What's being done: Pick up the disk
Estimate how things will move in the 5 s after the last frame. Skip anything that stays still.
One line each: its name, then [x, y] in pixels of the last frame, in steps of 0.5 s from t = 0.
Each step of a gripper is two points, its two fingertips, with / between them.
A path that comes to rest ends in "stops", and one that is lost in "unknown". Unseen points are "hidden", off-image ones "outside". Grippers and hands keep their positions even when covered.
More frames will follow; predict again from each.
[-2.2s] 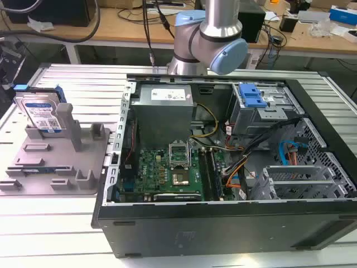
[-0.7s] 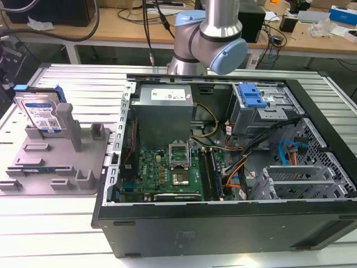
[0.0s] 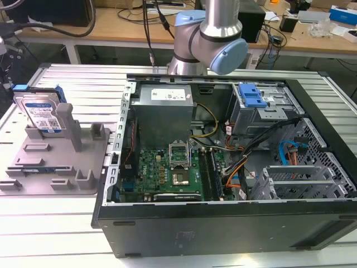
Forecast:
robot gripper: [7, 102]/[13, 97] [9, 101]/[13, 96] [12, 100]/[13, 94] [14, 99]/[13, 93] [17, 98]/[12, 91] [19, 96]/[12, 90] [20, 94]/[11, 89] [18, 94]/[10, 88] [17, 94]/[10, 87] stops

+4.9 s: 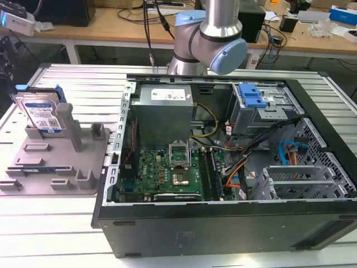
robot gripper: [14, 94]/[11, 85] [15, 92]/[12, 83] [14, 91]/[14, 80] [12, 89]/[18, 78] [9, 88]/[21, 75] [9, 88]/[21, 75] [11, 89]/[22, 75] [13, 89]/[23, 76] [14, 91]/[24, 78] [15, 93]/[25, 80] [16, 95]/[26, 81]

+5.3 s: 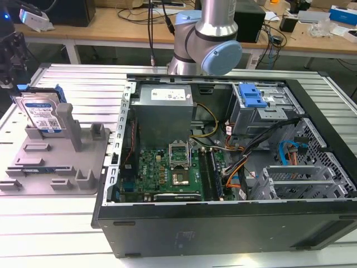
robot gripper: [17, 96]/[26, 82] [18, 98]/[27, 84] [19, 100]/[27, 86] [19, 102]/[28, 89] [20, 104]/[28, 91] [22, 104]/[27, 94] [23, 103]/[26, 97] stops

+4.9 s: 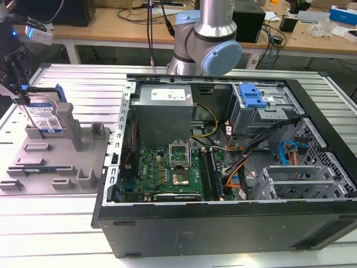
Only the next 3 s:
hard disk drive in blue caddy: [42, 112] [40, 107] [37, 101] [35, 95] [33, 89] [30, 81] [26, 70]
robot gripper: [24, 104]/[26, 98] [20, 98]/[23, 92] [16, 91]/[19, 85] [13, 85]/[16, 79] [9, 78]/[12, 72] [5, 68]/[7, 62] [1, 55]/[2, 49]

